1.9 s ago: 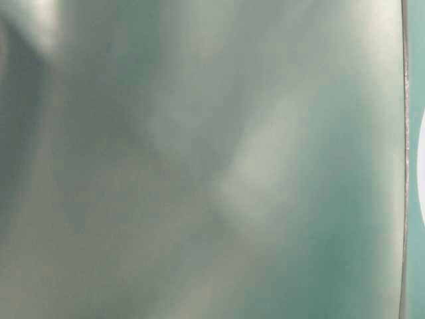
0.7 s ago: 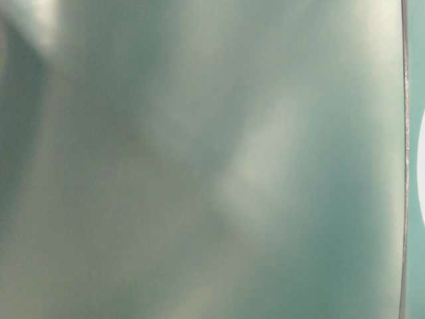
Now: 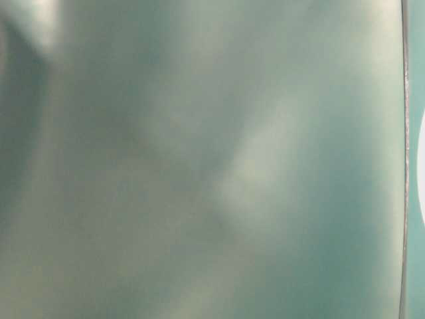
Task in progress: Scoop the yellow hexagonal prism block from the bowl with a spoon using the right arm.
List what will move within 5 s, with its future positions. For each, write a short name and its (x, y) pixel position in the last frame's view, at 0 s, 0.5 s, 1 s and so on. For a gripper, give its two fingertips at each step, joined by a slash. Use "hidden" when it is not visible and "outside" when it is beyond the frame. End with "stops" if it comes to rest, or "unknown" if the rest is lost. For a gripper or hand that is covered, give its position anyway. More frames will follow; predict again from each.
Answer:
red plastic spoon: hidden hidden hidden hidden hidden hidden (412, 35) (394, 62) (392, 76) (392, 77) (398, 80)
robot's right gripper: outside outside outside outside outside outside outside/(360, 7) (365, 48)/(363, 58) (384, 76)/(381, 81) (401, 82)/(394, 84) outside/(420, 90)

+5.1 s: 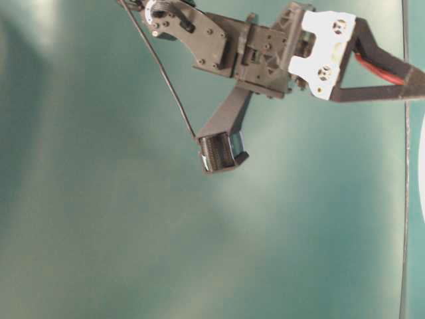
red plastic spoon: (400, 81) (410, 87) (410, 101) (406, 120) (401, 162) (394, 101) (395, 79) (405, 72) (406, 65) (405, 80) (404, 108)
robot's right gripper: outside/(424, 95) outside outside outside/(421, 160) (390, 171)/(386, 162) (364, 99)/(365, 95) (378, 71)/(375, 70) (411, 68)/(401, 70) outside outside outside/(421, 156)

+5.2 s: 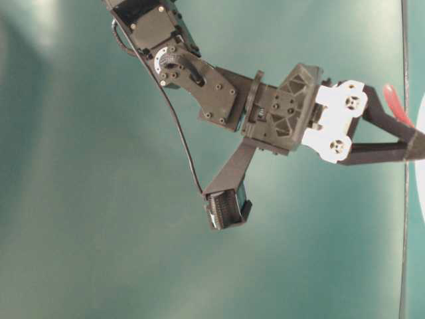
red plastic spoon: (403, 117) (372, 172) (379, 125) (390, 83) (403, 72) (402, 88) (400, 105) (397, 120) (393, 135) (389, 142) (393, 163)
robot's right gripper: outside/(419, 160) (350, 169)/(346, 161) (354, 94)/(349, 95) (364, 78)/(357, 81) (418, 77)/(405, 83) outside outside outside/(424, 171) outside/(418, 186) outside/(414, 193) outside/(412, 197)

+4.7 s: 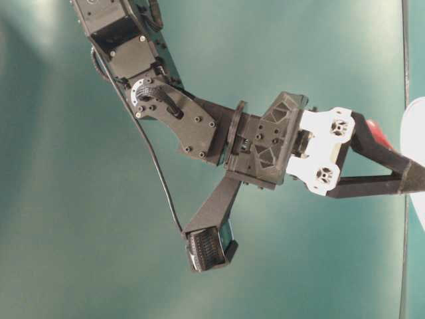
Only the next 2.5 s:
red plastic spoon: (388, 144) (398, 179) (380, 216) (337, 223) (289, 180) (264, 150)
yellow hexagonal prism block: hidden hidden hidden (347, 275) (290, 229) (263, 197)
white bowl: (414, 156) (416, 154) (419, 161) (422, 169) stops
robot's right gripper: outside/(414, 193) (420, 209)/(407, 201) (375, 228)/(367, 218) (312, 210)/(312, 202) (254, 157)/(269, 152) (205, 108)/(229, 107)

